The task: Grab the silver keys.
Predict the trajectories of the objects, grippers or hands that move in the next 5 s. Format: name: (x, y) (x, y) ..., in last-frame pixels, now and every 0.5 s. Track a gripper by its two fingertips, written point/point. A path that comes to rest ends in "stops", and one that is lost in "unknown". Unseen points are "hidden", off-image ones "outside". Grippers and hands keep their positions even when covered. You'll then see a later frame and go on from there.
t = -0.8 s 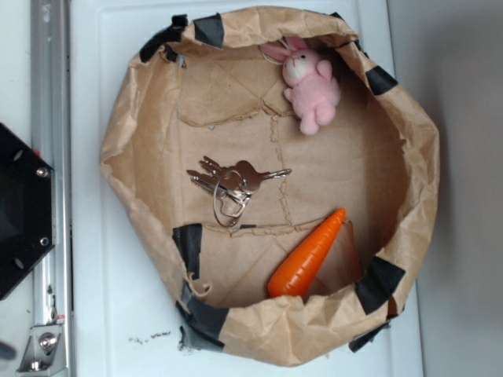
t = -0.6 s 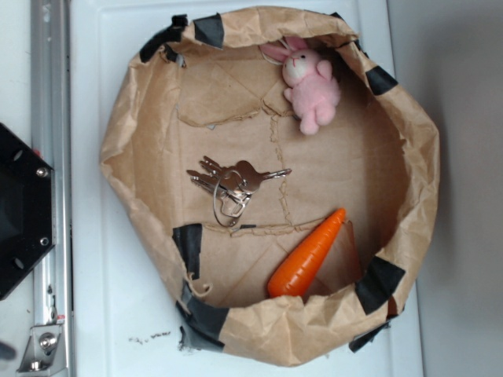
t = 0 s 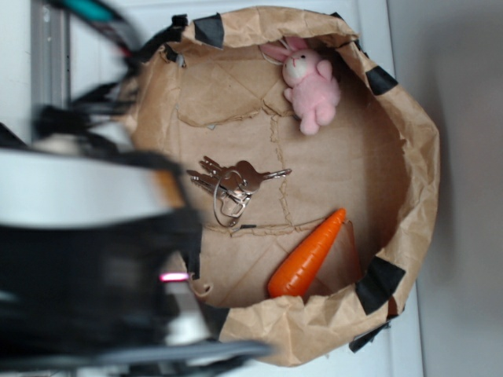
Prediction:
robot's right gripper: (139, 204)/(168, 317) (268, 181)/(334, 258) (151, 130)/(228, 189) (150, 133)/(224, 188) (150, 134)/(225, 189) (182, 164)/(251, 216) (213, 174)/(275, 222) (188, 161)/(249, 205) (167, 145)/(223, 193) (162, 145)/(214, 195) (178, 174)/(229, 221)

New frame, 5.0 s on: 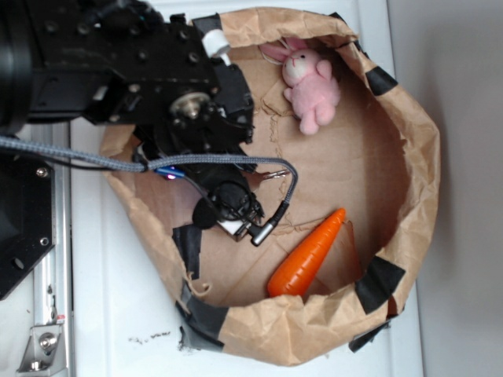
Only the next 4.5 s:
silver keys on a ring: (235, 185) (235, 186) (235, 187) (236, 189) (237, 192) (238, 187) (238, 183) (244, 179) (233, 146) (233, 153)
robot's right gripper: (178, 174)/(229, 221) (187, 188)/(240, 232) (198, 196)/(251, 239) (209, 199)/(261, 243) (218, 201)/(263, 238) (226, 212)/(243, 225) (219, 208)/(233, 220) (232, 190)/(248, 202) (229, 159)/(252, 171) (208, 163)/(229, 177)

